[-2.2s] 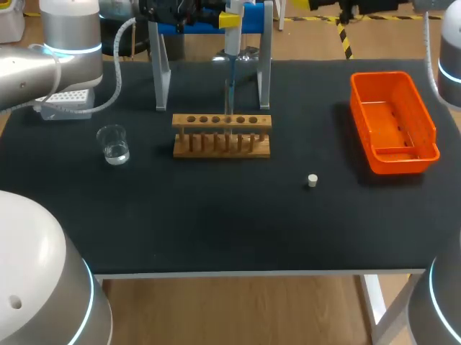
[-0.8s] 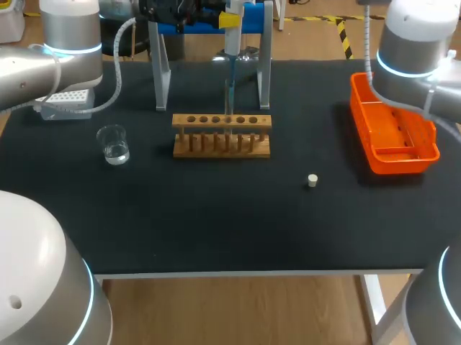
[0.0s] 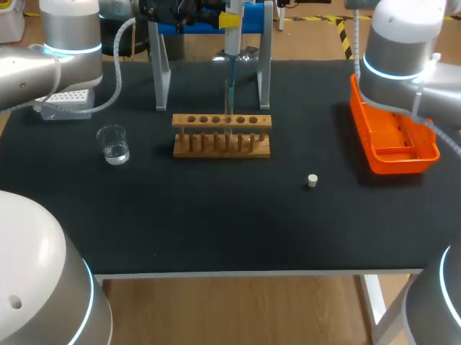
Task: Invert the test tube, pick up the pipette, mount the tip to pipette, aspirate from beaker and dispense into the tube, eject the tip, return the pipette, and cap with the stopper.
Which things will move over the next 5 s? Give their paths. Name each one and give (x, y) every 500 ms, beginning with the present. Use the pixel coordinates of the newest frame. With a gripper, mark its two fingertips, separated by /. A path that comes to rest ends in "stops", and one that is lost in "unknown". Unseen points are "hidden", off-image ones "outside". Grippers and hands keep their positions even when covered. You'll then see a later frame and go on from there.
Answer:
robot's right gripper: outside outside outside outside outside outside outside (286, 62)/(294, 34) (273, 103)/(277, 74) (245, 111)/(248, 83) (228, 109)/(231, 83)

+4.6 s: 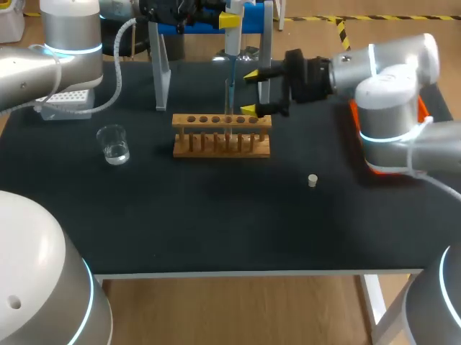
white and blue pipette: (233, 34) (233, 34) (233, 34) (233, 34) (233, 34) (233, 33) (233, 30) (232, 24) (232, 19) (234, 12) (230, 2)
robot's left gripper: (244, 11)/(241, 17) (244, 11)/(241, 17) (244, 11)/(241, 17) (244, 11)/(241, 17) (244, 11)/(241, 17) (244, 11)/(241, 17) (243, 7)/(240, 14) (243, 1)/(240, 8) outside/(242, 1) outside outside
robot's right gripper: (240, 110)/(243, 83) (226, 110)/(228, 85) (216, 113)/(219, 88) (212, 119)/(215, 93) stops

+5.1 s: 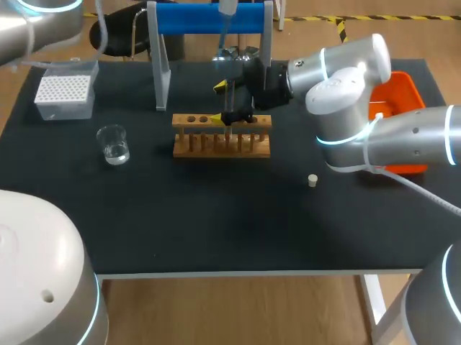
white and blue pipette: (229, 0) (199, 34) (214, 86) (222, 98) (224, 97) stops
robot's left gripper: outside (216, 9)/(213, 17) (225, 61)/(225, 70) (233, 70)/(233, 79) stops
robot's right gripper: (208, 119)/(212, 93) (208, 119)/(212, 93) (208, 119)/(212, 93) (208, 119)/(212, 93) (208, 119)/(212, 93) (228, 116)/(233, 90) (260, 124)/(263, 97) (278, 130)/(277, 99) (256, 122)/(253, 91) (234, 111)/(232, 81) (222, 108)/(219, 82)

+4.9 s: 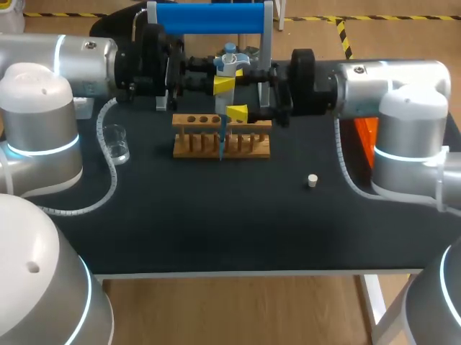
white and blue pipette: (225, 97) (225, 97) (225, 97) (225, 97) (230, 96) (251, 93) (272, 89) (290, 83) (306, 74) (358, 51) (416, 42)
robot's left gripper: (235, 70)/(235, 79) (235, 70)/(235, 79) (235, 70)/(235, 79) (235, 70)/(235, 79) (235, 70)/(235, 79) (236, 63)/(236, 86) (236, 58)/(235, 91) stops
robot's right gripper: (224, 109)/(221, 82) (216, 105)/(214, 85) (212, 102)/(211, 87) (211, 98)/(210, 89) (211, 98)/(210, 90) (215, 100)/(214, 91) (248, 100)/(244, 92) (294, 82)/(290, 74) (295, 80)/(291, 73) (350, 53)/(346, 44) (412, 41)/(409, 33)

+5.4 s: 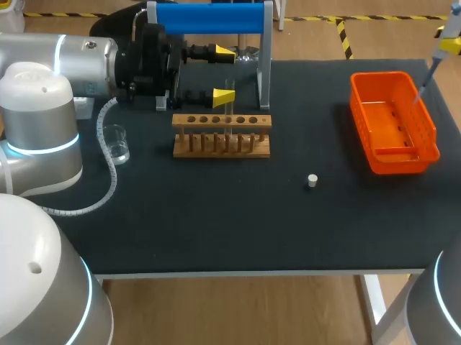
white and blue pipette: (444, 45) (438, 50) (435, 52) stops
robot's left gripper: (236, 58)/(235, 91) (236, 58)/(235, 91) (236, 58)/(235, 91) (236, 58)/(235, 91) (236, 58)/(235, 91) (272, 28)/(275, 61) (327, 13)/(330, 44) (334, 22)/(335, 34) (338, 27)/(338, 27) (358, 18)/(358, 18) (378, 10)/(378, 10)
robot's right gripper: (438, 42)/(434, 34) (431, 49)/(428, 41) stops

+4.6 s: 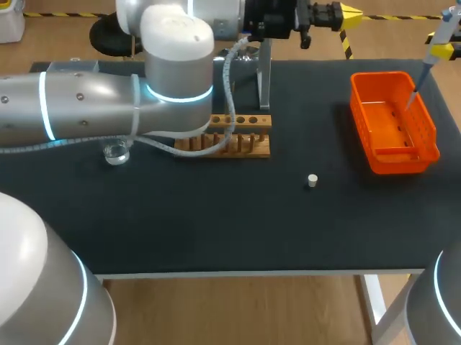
robot's left gripper: (362, 16)/(362, 16) (384, 8)/(384, 8) (408, 3)/(408, 3) outside outside (450, 1)/(450, 1) outside (456, 2)/(456, 2) (454, 4)/(454, 4) stops

